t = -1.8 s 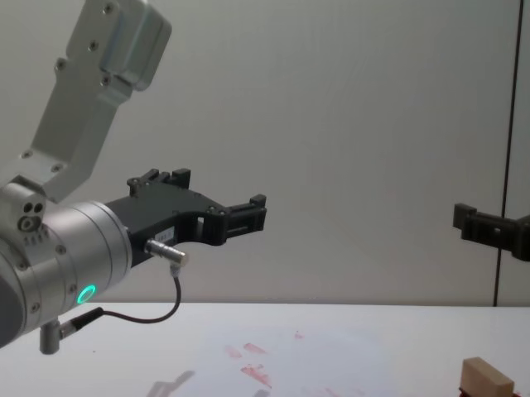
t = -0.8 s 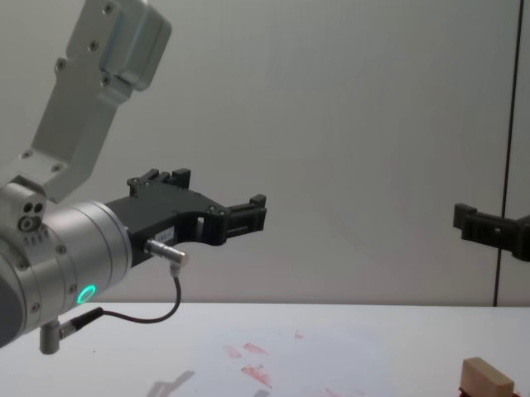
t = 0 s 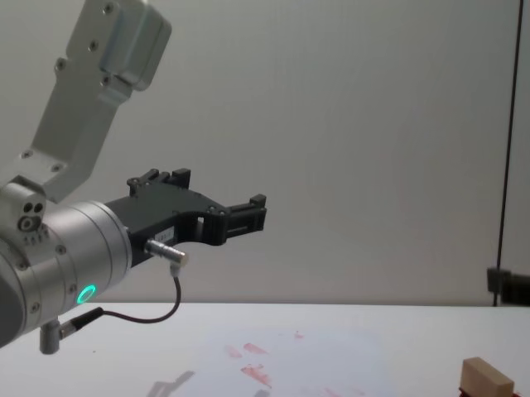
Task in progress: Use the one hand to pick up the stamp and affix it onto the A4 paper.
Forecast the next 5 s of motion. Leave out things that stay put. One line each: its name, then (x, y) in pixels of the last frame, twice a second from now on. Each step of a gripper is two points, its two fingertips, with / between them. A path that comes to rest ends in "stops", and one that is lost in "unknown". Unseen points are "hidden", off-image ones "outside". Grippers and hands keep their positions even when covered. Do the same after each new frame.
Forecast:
wooden block stamp: (487, 384) (487, 384) (487, 384) (487, 384) (487, 384) (487, 384) (489, 384) (503, 390) (496, 376) (465, 343) (390, 264)
right gripper: (493, 280)/(528, 256) (481, 338)/(528, 312) (469, 375)/(528, 349) (462, 394)/(528, 371) (467, 395)/(520, 379) (476, 395)/(508, 384) (482, 395)/(505, 386) (497, 395)/(519, 393) (489, 382)/(511, 379) (459, 354)/(481, 345) (384, 274)/(406, 266)

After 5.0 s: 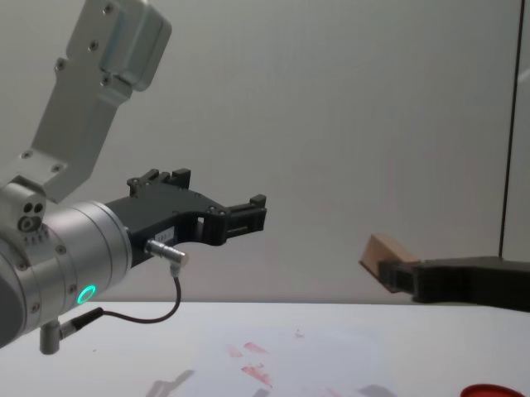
wooden block stamp: (390, 264) (376, 315) (362, 366) (351, 395) (346, 395) (352, 386) (374, 331) (427, 308) (498, 321) (511, 344) (506, 366)
white A4 paper with red marks: (294, 370) (294, 370) (294, 370) (294, 372) (295, 376) (299, 367) stops
right gripper: (384, 274)/(406, 266) (371, 321)/(392, 317) (358, 369)/(378, 367) (347, 395)/(368, 395) (342, 395)/(362, 395) (348, 395)/(369, 389) (369, 346)/(391, 336) (421, 322)/(443, 313) (492, 336)/(514, 326) (507, 359)/(527, 350) (505, 379)/(528, 371)

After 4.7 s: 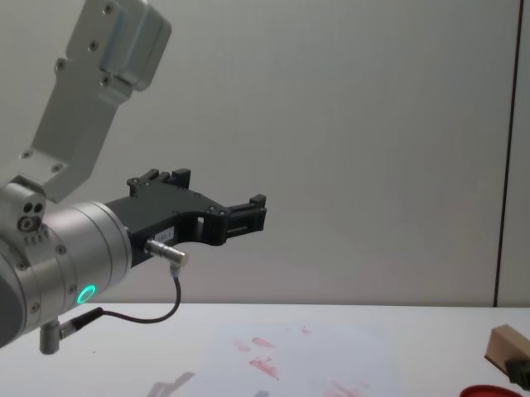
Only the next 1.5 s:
wooden block stamp: (513, 355) (501, 373) (493, 369) (489, 367)
right gripper: (511, 370)/(528, 361) (501, 385)/(526, 378) (494, 390)/(528, 372) (489, 394)/(528, 369)

